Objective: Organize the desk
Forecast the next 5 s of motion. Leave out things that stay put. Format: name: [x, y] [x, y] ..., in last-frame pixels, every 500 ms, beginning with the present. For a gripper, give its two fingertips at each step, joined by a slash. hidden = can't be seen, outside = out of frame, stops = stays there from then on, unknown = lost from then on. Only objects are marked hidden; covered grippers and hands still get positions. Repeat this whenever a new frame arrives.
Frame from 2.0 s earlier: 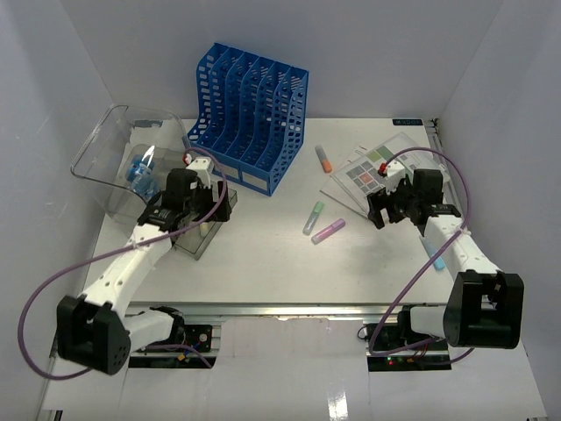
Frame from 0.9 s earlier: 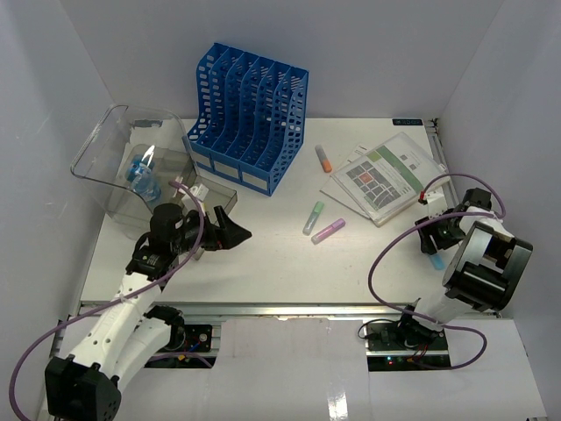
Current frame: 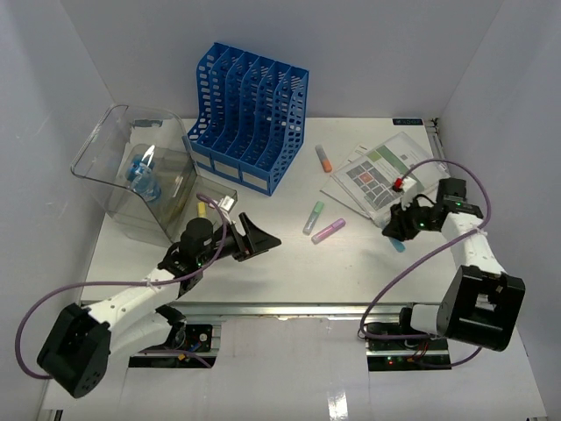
blue highlighter: [393, 237] [335, 207] [319, 193] [313, 190] hidden [199, 220] [204, 225] hidden hidden hidden hidden
orange highlighter: [323, 159] [323, 159] [323, 159] [323, 159] [323, 159] [323, 159] [323, 159] [324, 159] [326, 164] [315, 181] [275, 210]
robot's left gripper: [268, 248]/[280, 242] [299, 218]/[314, 216] [309, 202]/[328, 199] [313, 205]/[319, 205] [241, 209]/[247, 208] [190, 218]/[208, 218] [195, 205]/[222, 204] [206, 226]/[229, 224] [223, 236]/[239, 226] [243, 227]/[256, 216] [260, 214]/[272, 204]
robot's right gripper: [383, 232]/[387, 228] [327, 198]/[331, 196] [314, 184]/[317, 184] [307, 191]/[316, 190] [319, 196]/[328, 183] [334, 202]/[343, 189] [328, 158]/[348, 149] [315, 165]/[333, 158] [323, 171]/[329, 169] [308, 192]/[312, 188] [267, 211]/[270, 206]

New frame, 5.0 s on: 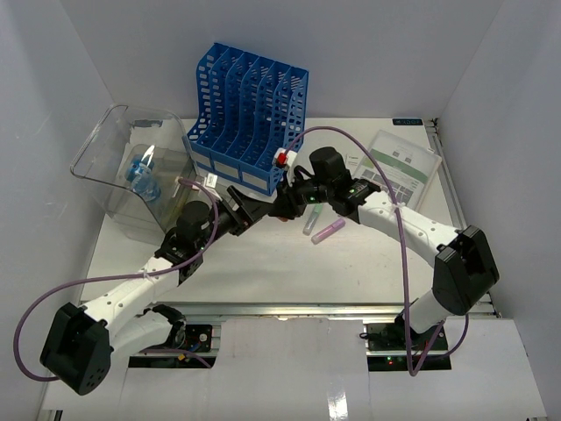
orange highlighter: [275, 210] [263, 221] [260, 217] [242, 217] [216, 210] [191, 217] [179, 226] hidden [176, 228] stops
robot's left gripper: [261, 215]/[273, 205] [254, 208]/[263, 199] [249, 205]/[253, 201] [246, 209]/[249, 207] [217, 197]/[222, 196] [191, 199]/[197, 199] [185, 198]/[207, 199] [211, 225]/[235, 224] [219, 241]/[238, 239] [227, 244]/[243, 243] [231, 248]/[246, 245]
robot's right gripper: [268, 213]/[271, 208] [259, 221]/[261, 215] [254, 219]/[257, 213] [250, 226]/[258, 206] [279, 243]/[279, 215] [301, 256]/[301, 229] [315, 264]/[307, 236] [330, 258]/[313, 234] [335, 246]/[319, 223] [336, 245]/[322, 223] [336, 245]/[325, 229]

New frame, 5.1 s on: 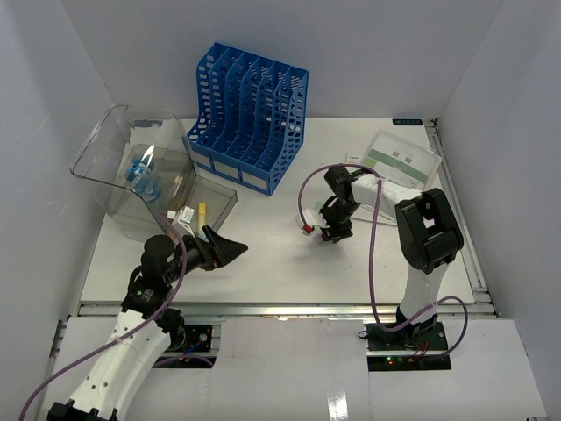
pink highlighter: [328, 231] [329, 233] [314, 228] [298, 222] [293, 218] [283, 220] [240, 225] [201, 222] [194, 226] hidden hidden
robot's left gripper: [233, 249]/[247, 246] [239, 250]/[249, 243] [255, 241]/[266, 230] [270, 216]/[281, 205] [274, 208]/[284, 199] [277, 206]/[280, 204] [231, 208]/[236, 207] [196, 207]/[201, 207] [185, 203]/[205, 207] [213, 204]/[239, 206] [272, 233]/[293, 237]
robot's right gripper: [334, 242]/[326, 229] [330, 240]/[328, 233] [309, 231]/[310, 225] [292, 221]/[294, 216] [283, 216]/[286, 211] [280, 219]/[286, 208] [307, 216]/[318, 191] [323, 233]/[331, 209] [325, 233]/[332, 210] [321, 219]/[334, 206] [327, 210]/[341, 198]

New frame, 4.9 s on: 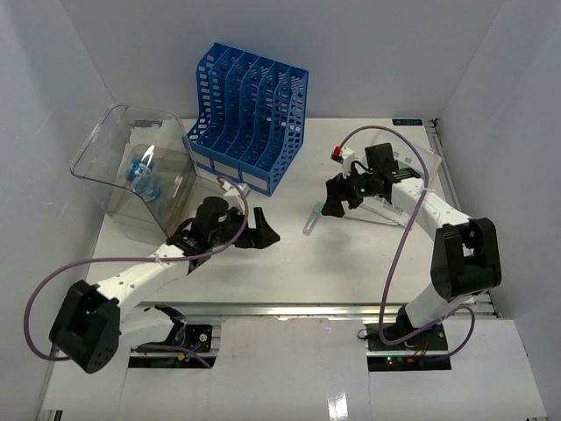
green highlighter: [313, 218] [313, 218] hidden hidden hidden hidden [211, 221] [210, 224] hidden hidden hidden
clear plastic drawer: [201, 217] [201, 217] [201, 217] [201, 217] [201, 217] [201, 217] [201, 217] [201, 218] [201, 218] [199, 217] [185, 210]
robot's left gripper: [259, 235]/[279, 237] [300, 222]/[323, 229] [307, 215]/[324, 222] [312, 220]/[318, 222] [281, 225]/[288, 228] [218, 209]/[225, 211] [198, 213]/[211, 216] [208, 205]/[229, 209] [234, 232]/[241, 233] [224, 228]/[232, 230] [205, 211]/[223, 216]
robot's right gripper: [322, 212]/[337, 199] [345, 214]/[360, 202] [348, 216]/[363, 204] [350, 215]/[364, 203] [348, 219]/[361, 207] [347, 221]/[360, 209] [347, 221]/[360, 207] [346, 223]/[357, 208] stops

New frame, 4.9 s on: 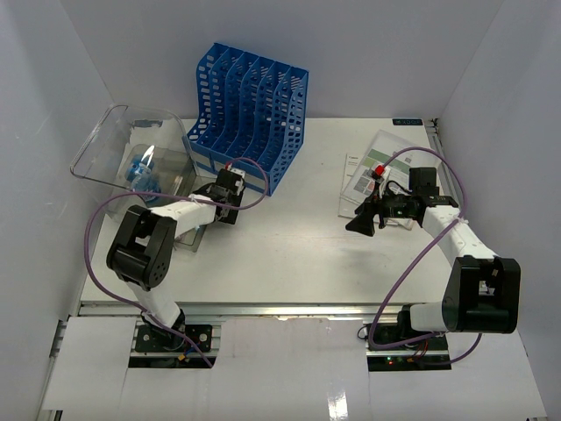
clear plastic drawer: [188, 211] [174, 206] stops
clear folder with printed sheet: [392, 179] [392, 179] [392, 179] [392, 179] [392, 179] [392, 179] [392, 179] [390, 178] [386, 181] [378, 186] [373, 191]
robot's left gripper: [213, 213]/[227, 217] [193, 208]/[218, 213] [188, 208]/[214, 213] [208, 206]/[235, 208] [234, 236]/[254, 234] [242, 240]/[257, 238] [242, 244]/[256, 240] [243, 245]/[256, 240] [251, 242]/[263, 237] [282, 234]/[295, 227] [308, 218]/[323, 211]
robot's right gripper: [346, 226]/[354, 212] [346, 226]/[355, 211] [346, 226]/[356, 211] [353, 224]/[367, 210] [396, 199]/[422, 198] [407, 203]/[433, 211] [406, 207]/[424, 218] [412, 208]/[412, 209] [403, 204]/[404, 204] [395, 207]/[395, 207] [394, 209]/[394, 209]

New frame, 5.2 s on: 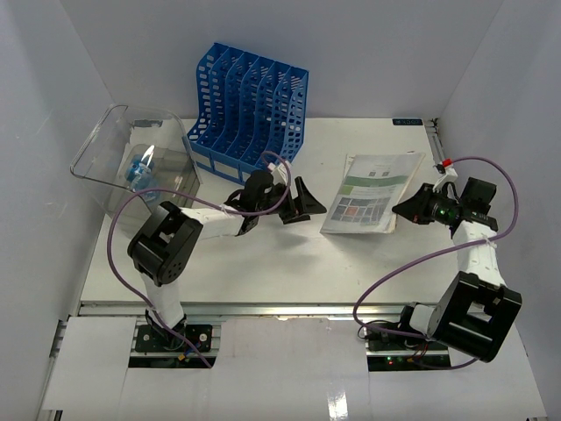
clear folder with printed sheet: [371, 193] [365, 189] [358, 185] [351, 182] [345, 185] [335, 192] [307, 194] [298, 228] [291, 234] [300, 230] [307, 213]
robot's left gripper: [311, 218]/[326, 211] [326, 226]/[343, 245] [326, 210]/[343, 234] [329, 209]/[345, 231] [329, 207]/[339, 217] [318, 215]/[318, 215] [283, 213]/[283, 213] [280, 235]/[280, 235] [275, 236]/[275, 236] [272, 238]/[275, 241] [236, 210]/[258, 230]
robot's right gripper: [393, 208]/[394, 208] [380, 199]/[380, 199] [371, 195]/[371, 195] [355, 195]/[355, 195] [352, 192]/[352, 192] [341, 199]/[353, 187] [353, 210]/[353, 175] [310, 225]/[296, 190] [299, 233]/[288, 208] [295, 227]/[294, 226] [311, 188]/[311, 188]

